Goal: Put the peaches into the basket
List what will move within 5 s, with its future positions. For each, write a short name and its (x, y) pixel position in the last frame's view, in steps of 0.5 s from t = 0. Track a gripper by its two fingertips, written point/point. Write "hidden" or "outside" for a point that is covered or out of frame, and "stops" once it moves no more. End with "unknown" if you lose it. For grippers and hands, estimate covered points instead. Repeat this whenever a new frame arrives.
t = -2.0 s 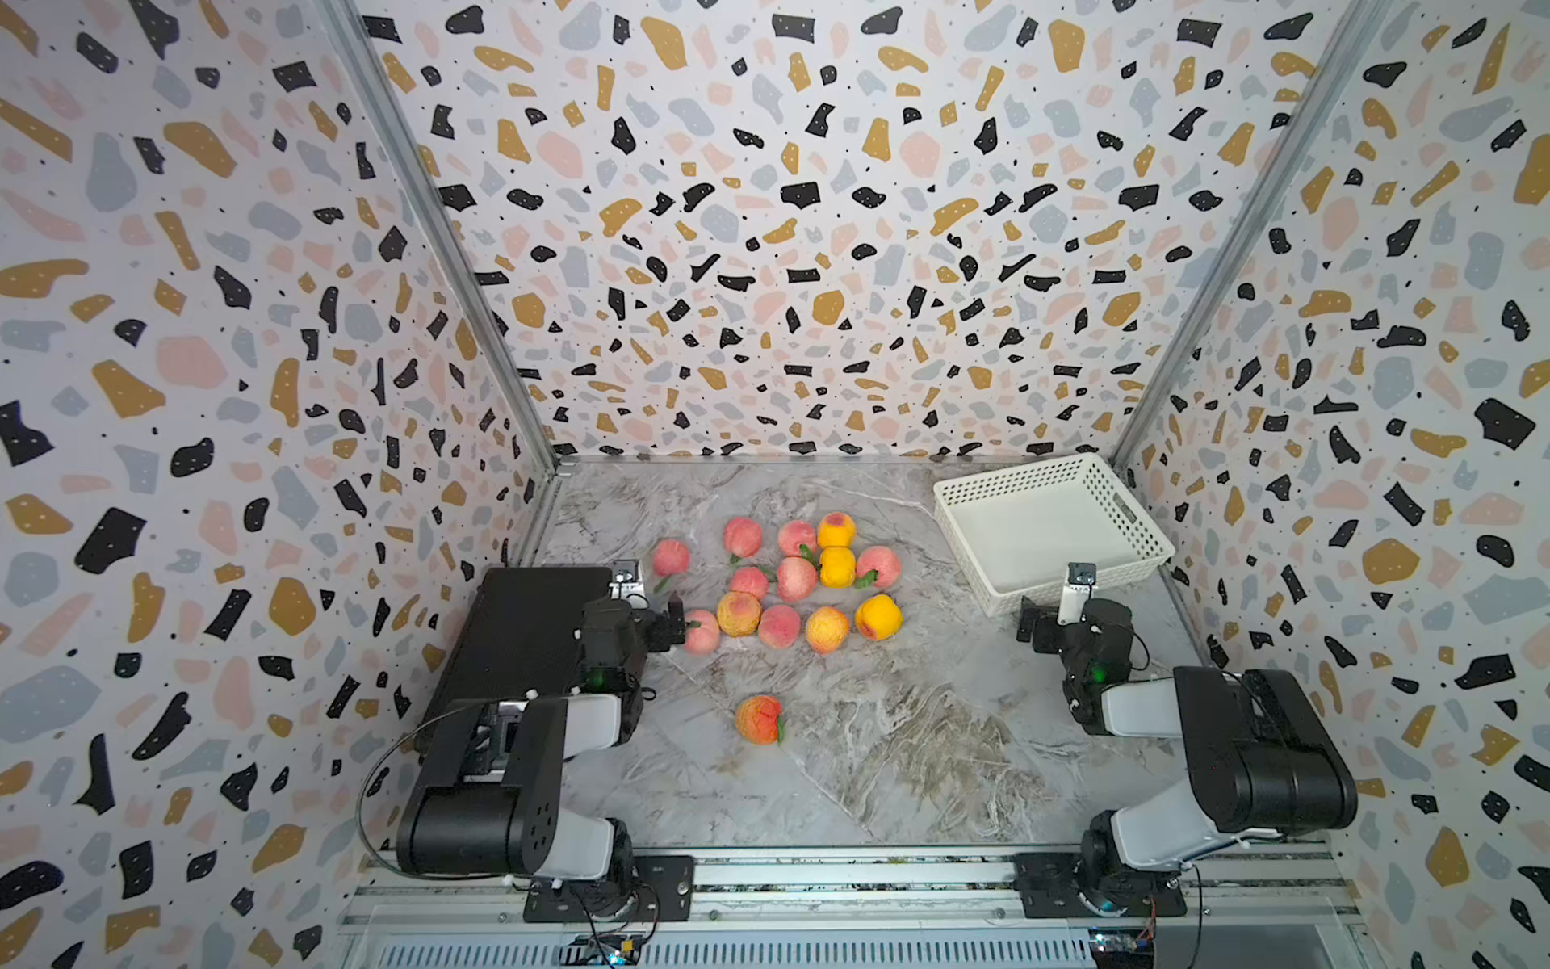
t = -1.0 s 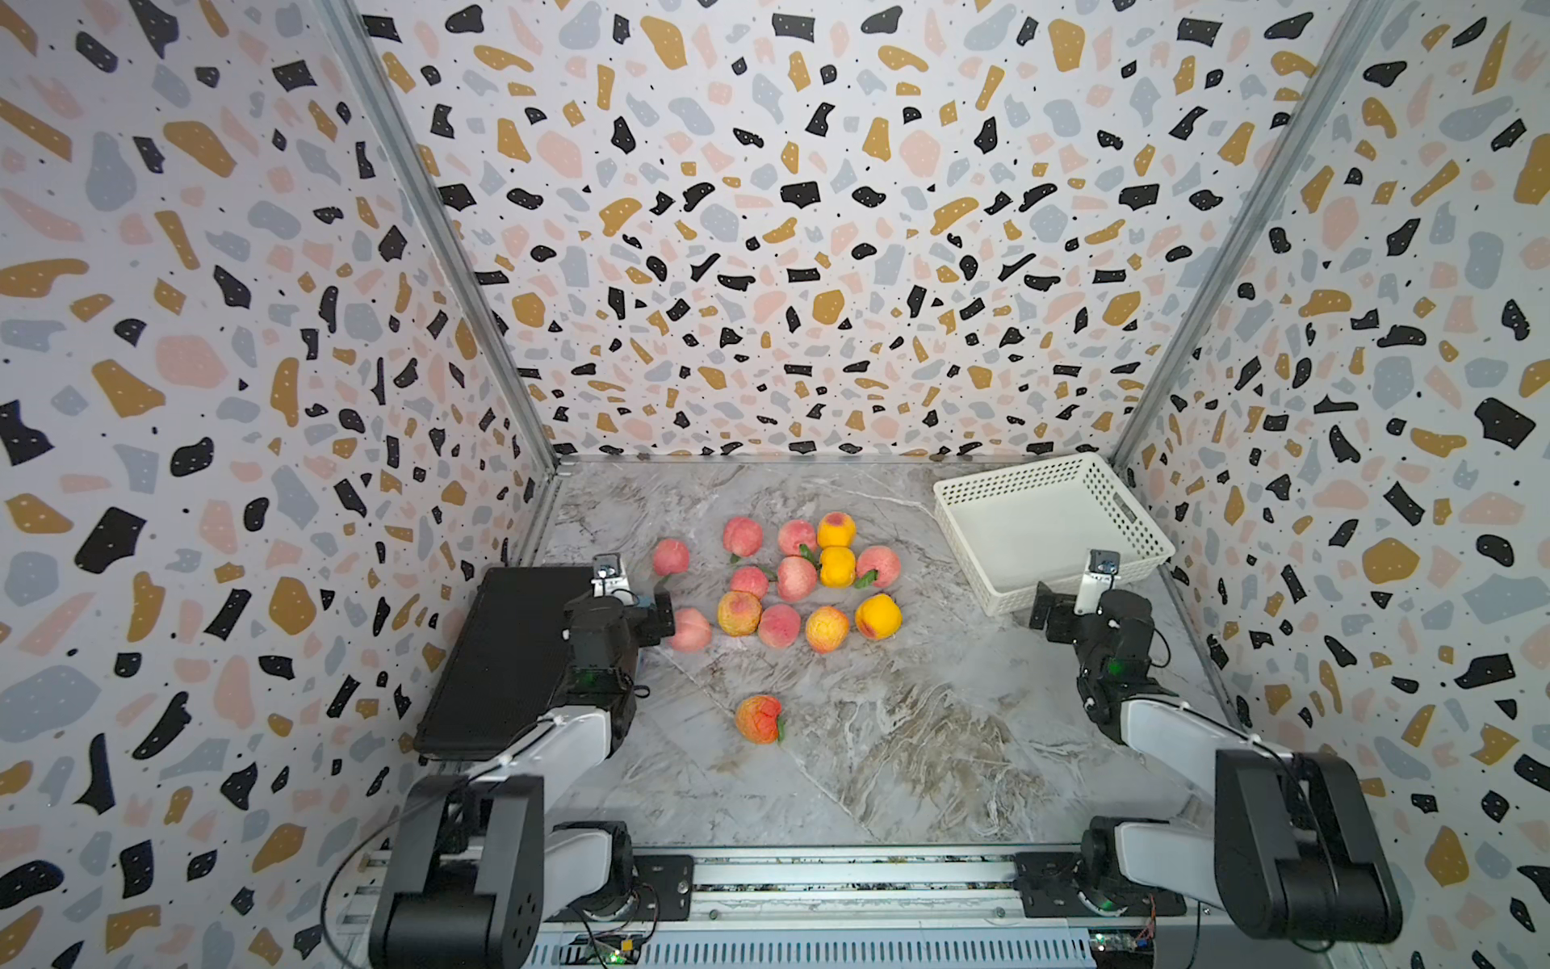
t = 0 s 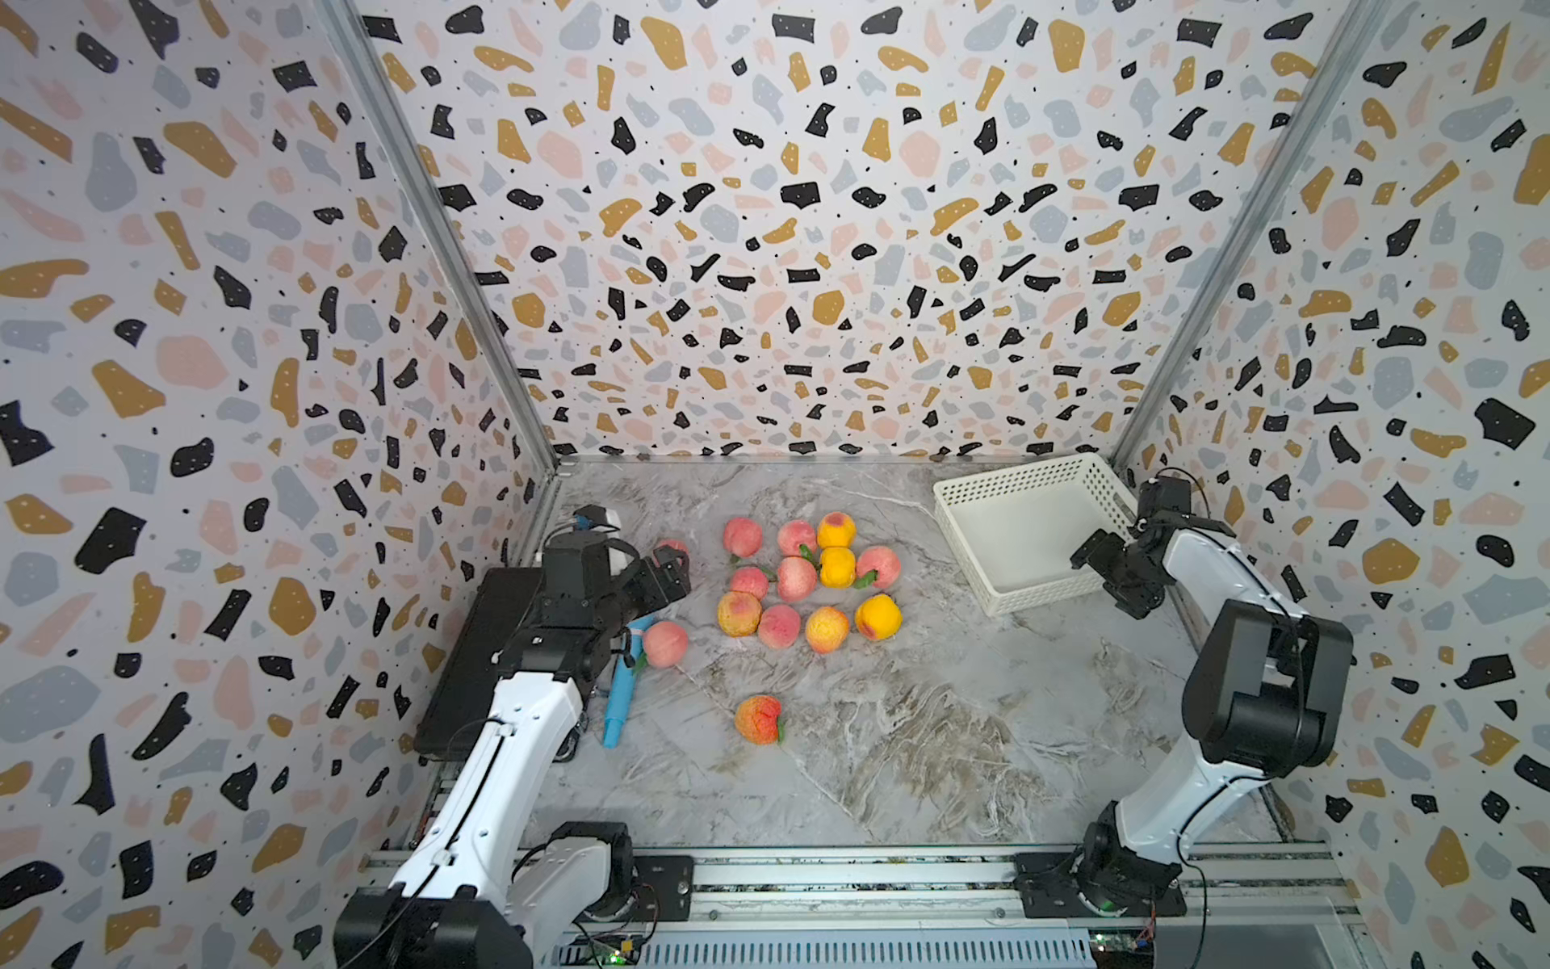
white plastic basket: (1051, 528) (1051, 528) (1035, 545) (1020, 562) (1011, 575) (1005, 587) stops
left gripper: (688, 589)/(673, 550) (700, 594)/(690, 555) (701, 595)/(691, 556) (702, 596)/(693, 557) (705, 601)/(697, 563) (708, 606)/(700, 567) (712, 609)/(704, 569) (723, 622)/(716, 579) (740, 620)/(735, 580) (754, 618)/(751, 582) (756, 620)/(753, 584)
right gripper: (1075, 567)/(1095, 533) (1083, 574)/(1087, 550) (1074, 600)/(1075, 573) (1066, 625)/(1063, 596) (1048, 645)/(1044, 615) (1037, 667)/(1028, 627) (1053, 665)/(1035, 601) (1055, 573)/(1070, 532) (979, 565)/(995, 529) (909, 563)/(926, 530) (871, 575)/(891, 549)

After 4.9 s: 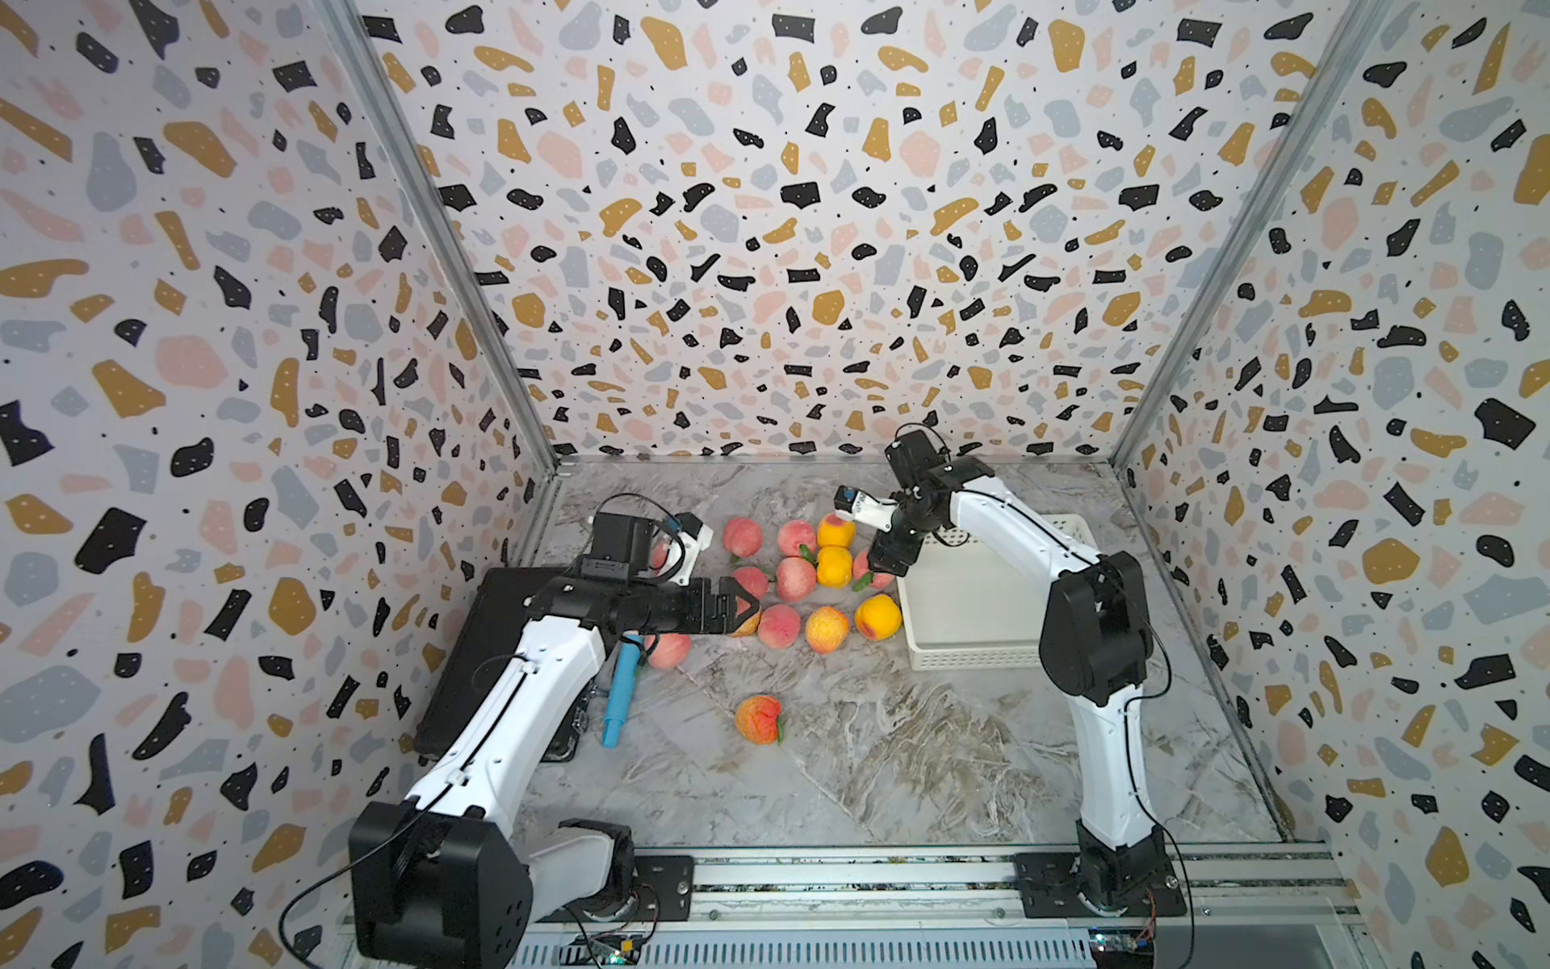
pink peach with leaf: (874, 567) hidden hidden hidden hidden hidden (1045, 562) (1038, 562) hidden hidden hidden
left gripper: (756, 620)/(753, 584) (756, 620)/(753, 586) (756, 620)/(753, 586) (756, 620)/(753, 586) (762, 634)/(767, 600) (769, 652)/(783, 618) (770, 664)/(789, 629) (743, 652)/(750, 610) (714, 643)/(710, 597) (692, 648)/(702, 604) (674, 655)/(700, 615)
right gripper: (874, 574)/(891, 545) (860, 579)/(889, 567) (858, 575)/(887, 567) (855, 570)/(884, 567) (909, 567)/(938, 565) (976, 564)/(1006, 564) (1028, 561)/(1057, 557) (1021, 559)/(1038, 533) (1003, 578)/(1009, 538) (980, 596)/(983, 557) (976, 598)/(978, 560)

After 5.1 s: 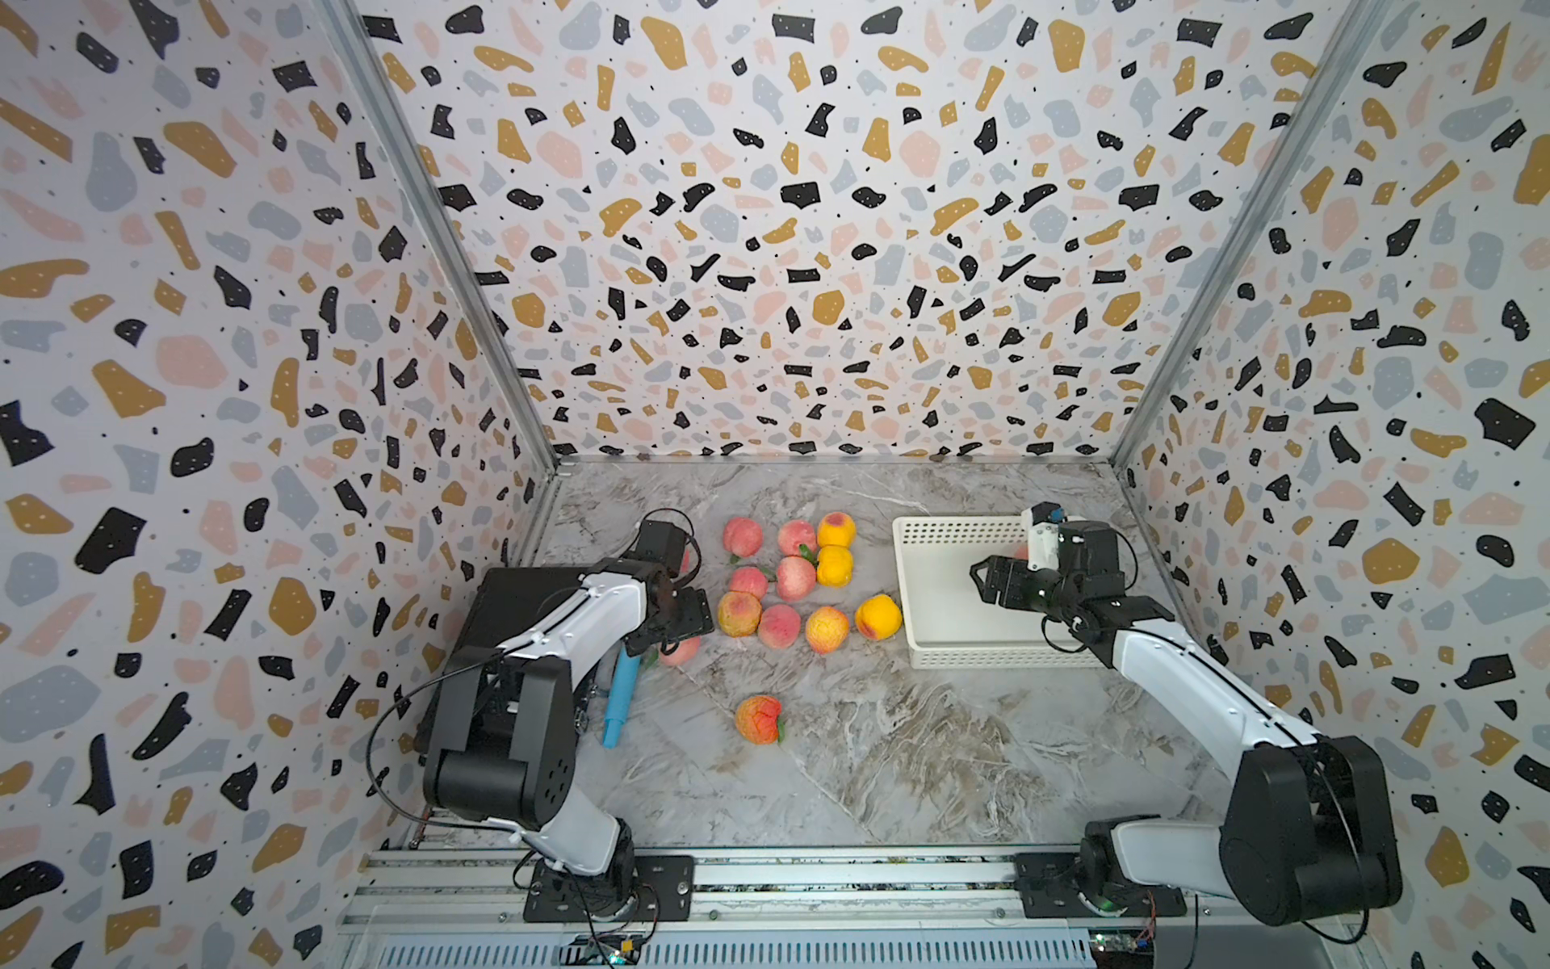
pink peach with leaf: (678, 644) (684, 646) (685, 645) (690, 644) hidden hidden hidden (937, 630) stops
left gripper: (671, 656)/(700, 618) (671, 654)/(698, 624) (671, 652)/(697, 625) (676, 652)/(702, 623) (814, 601)/(833, 567) (937, 627)/(961, 596) (939, 640)/(965, 612) (943, 646)/(974, 613) (907, 618)/(930, 578) (777, 589)/(783, 545) (745, 591)/(745, 545)
right gripper: (976, 598)/(978, 560) (978, 598)/(978, 560) (978, 598)/(980, 560) (981, 598)/(983, 560) (998, 591)/(1005, 552) (1049, 579)/(1066, 540) (1057, 582)/(1076, 544) (1055, 587)/(1071, 548) (1018, 591)/(1028, 552) (919, 601)/(911, 560) (862, 605)/(854, 561)

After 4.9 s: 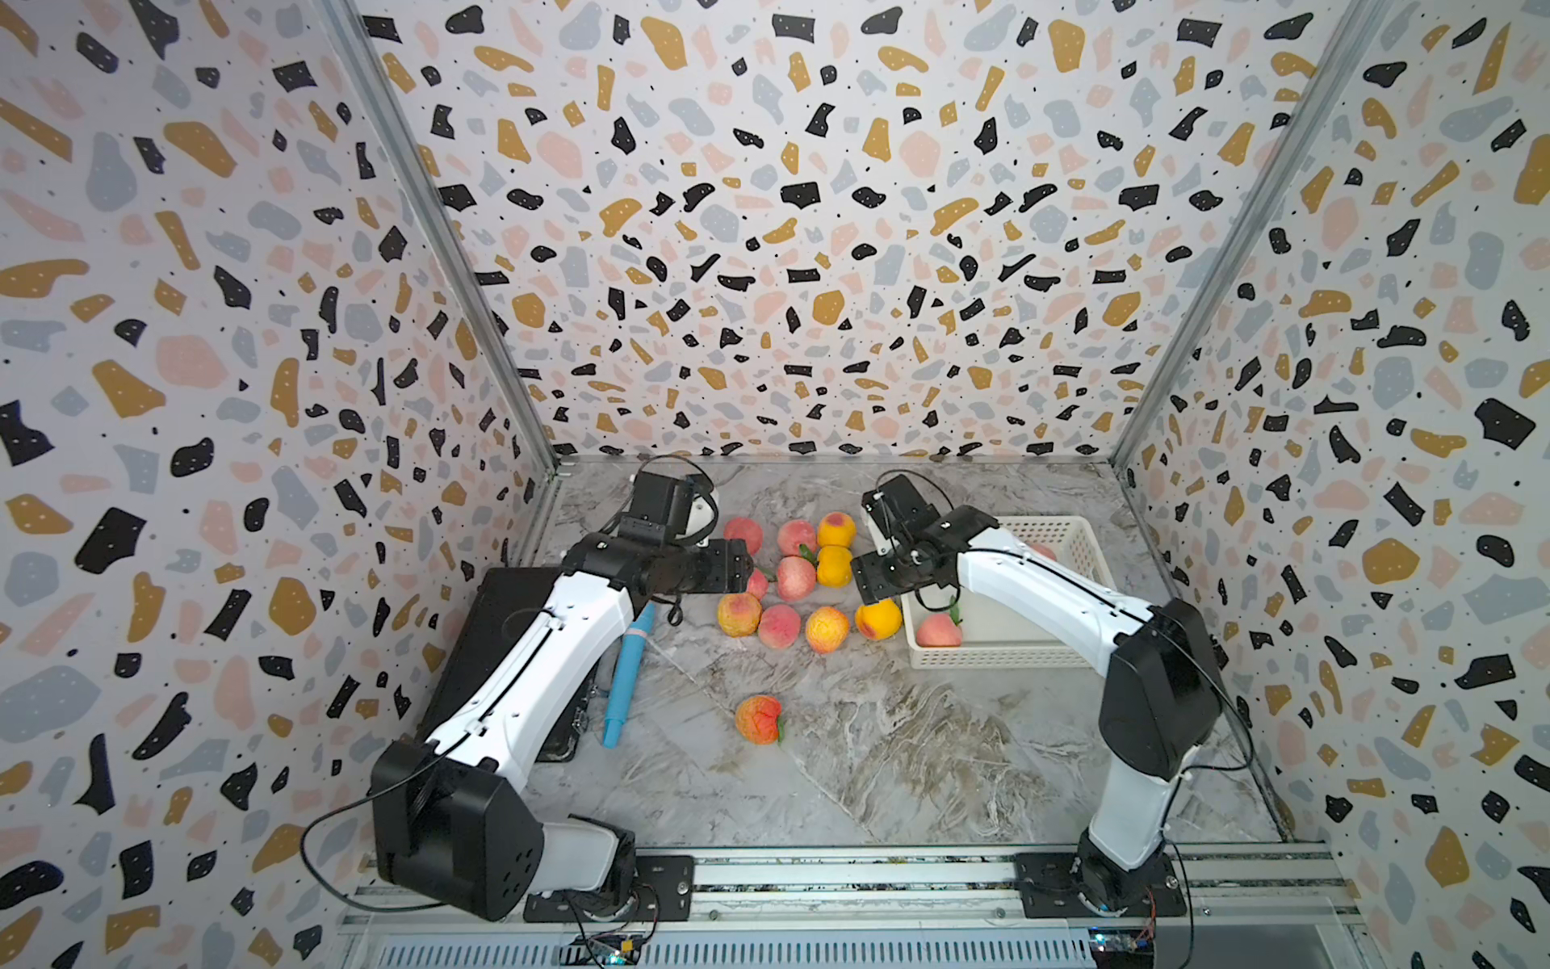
yellow peach: (877, 615) (877, 615) (877, 615) (879, 618) (879, 618) (879, 601) hidden (937, 589) stops
right gripper: (865, 603)/(855, 560) (854, 611)/(854, 571) (848, 619)/(885, 604) (855, 630)/(894, 608) (860, 630)/(894, 608) (857, 613)/(894, 594) (908, 572)/(940, 555) (917, 587)/(948, 572) (915, 594)/(955, 579) (929, 588)/(935, 554) (950, 627)/(938, 578)

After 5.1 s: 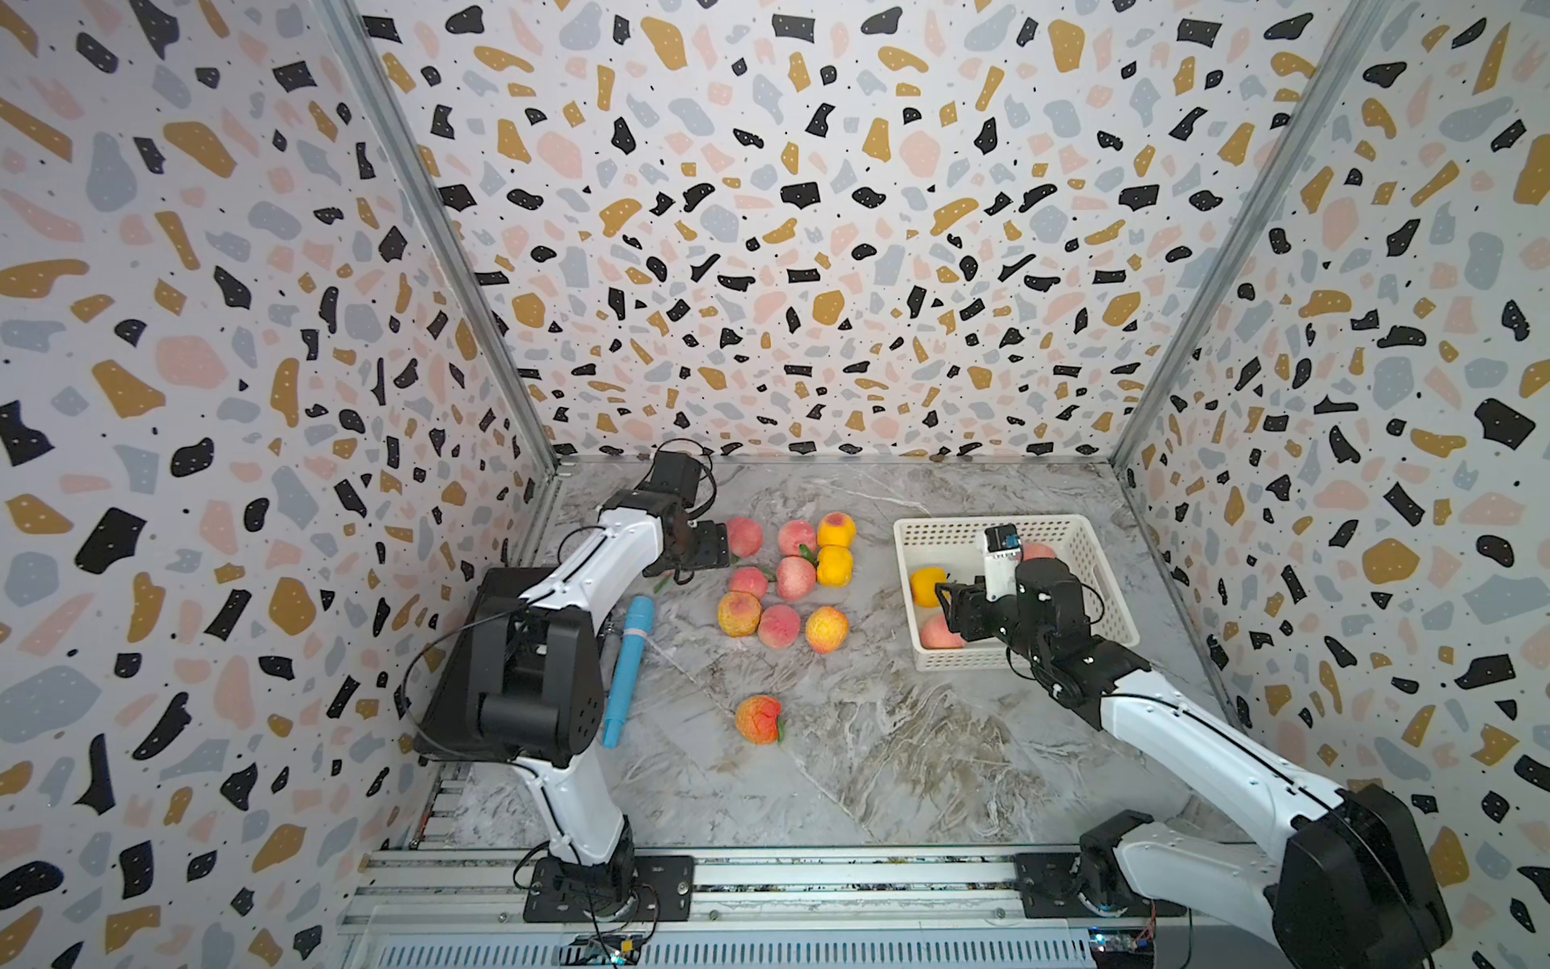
small pink peach: hidden (669, 557) (669, 557) (669, 557) (671, 547) hidden hidden hidden hidden (927, 555) (926, 555)
left gripper: (724, 567)/(722, 526) (669, 558)/(704, 540) (654, 564)/(697, 552) (654, 562)/(690, 552) (656, 555)/(690, 543) (792, 544)/(811, 517) (911, 562)/(931, 534) (923, 574)/(946, 547) (923, 576)/(950, 546) (868, 560)/(893, 524) (750, 543)/(757, 502)
right gripper: (954, 637)/(940, 586) (959, 641)/(945, 588) (966, 637)/(952, 581) (969, 637)/(954, 581) (969, 637)/(957, 581) (1000, 592)/(999, 542) (1048, 586)/(1060, 542) (1042, 593)/(1054, 550) (1037, 597)/(1048, 556) (1003, 624)/(1004, 586) (924, 690)/(903, 657)

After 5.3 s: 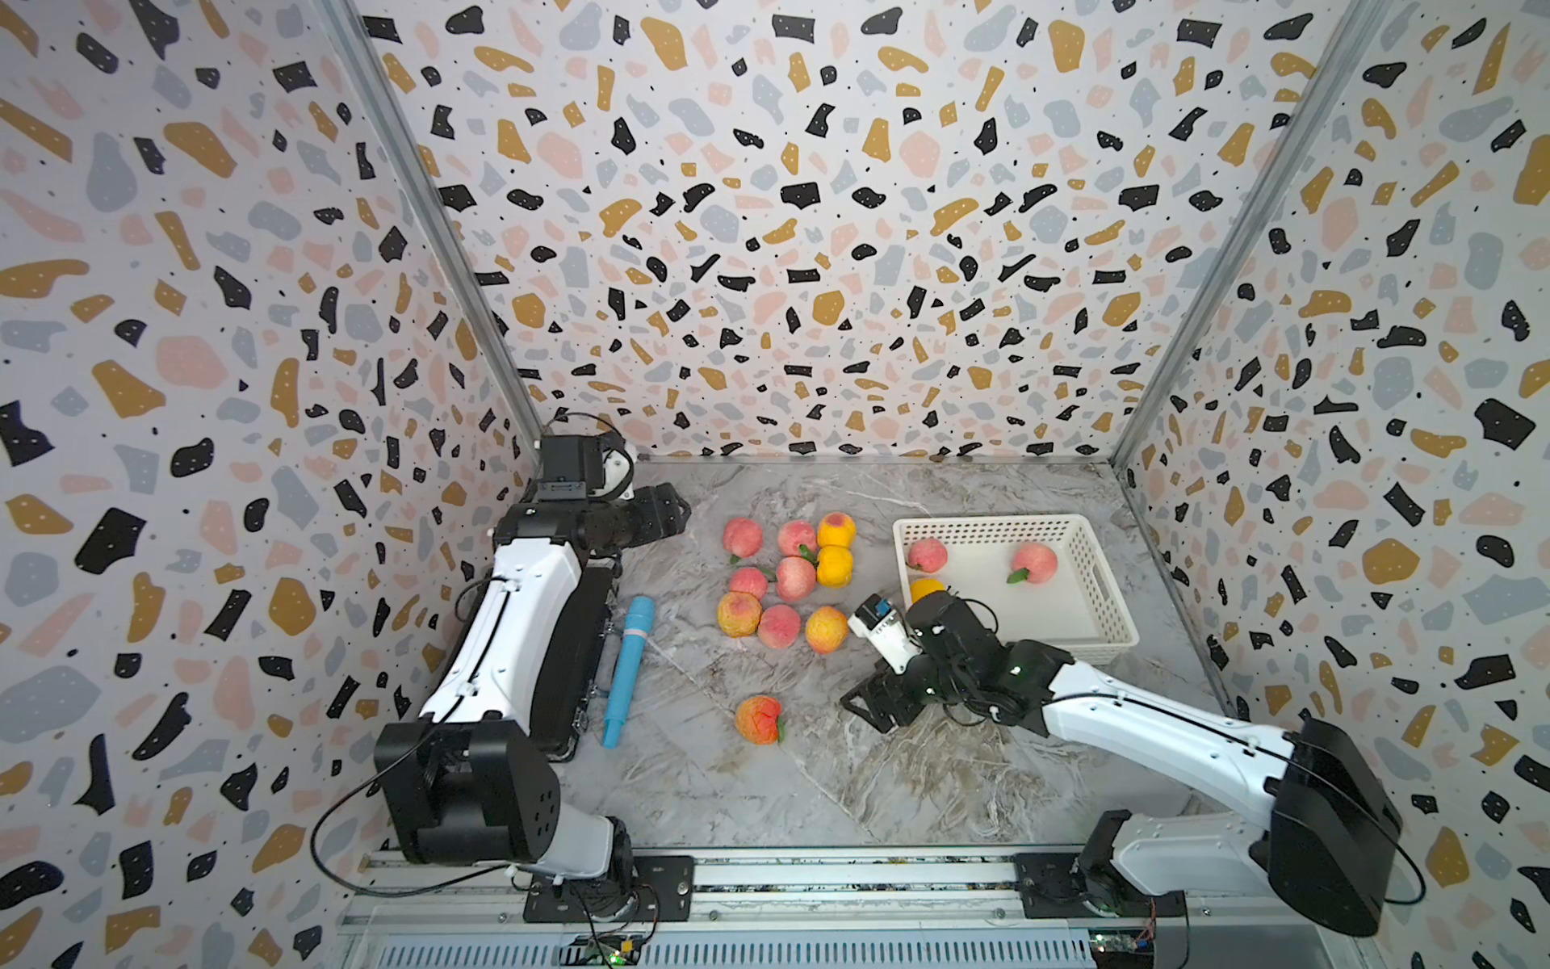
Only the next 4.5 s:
orange-red peach: (760, 717) (760, 717) (760, 717) (759, 719) (755, 718) (756, 703) (822, 633) (936, 573) (975, 561) (969, 563)
left gripper: (678, 533)/(676, 489) (666, 524)/(655, 483) stops
right gripper: (877, 729)/(843, 700) (826, 737)/(793, 708) (784, 747)/(753, 713) (774, 750)/(750, 707) (763, 744)/(751, 702) (766, 727)/(756, 686) (833, 662)/(821, 619) (937, 600)/(929, 558) (967, 581)/(963, 544) (956, 579)/(955, 541)

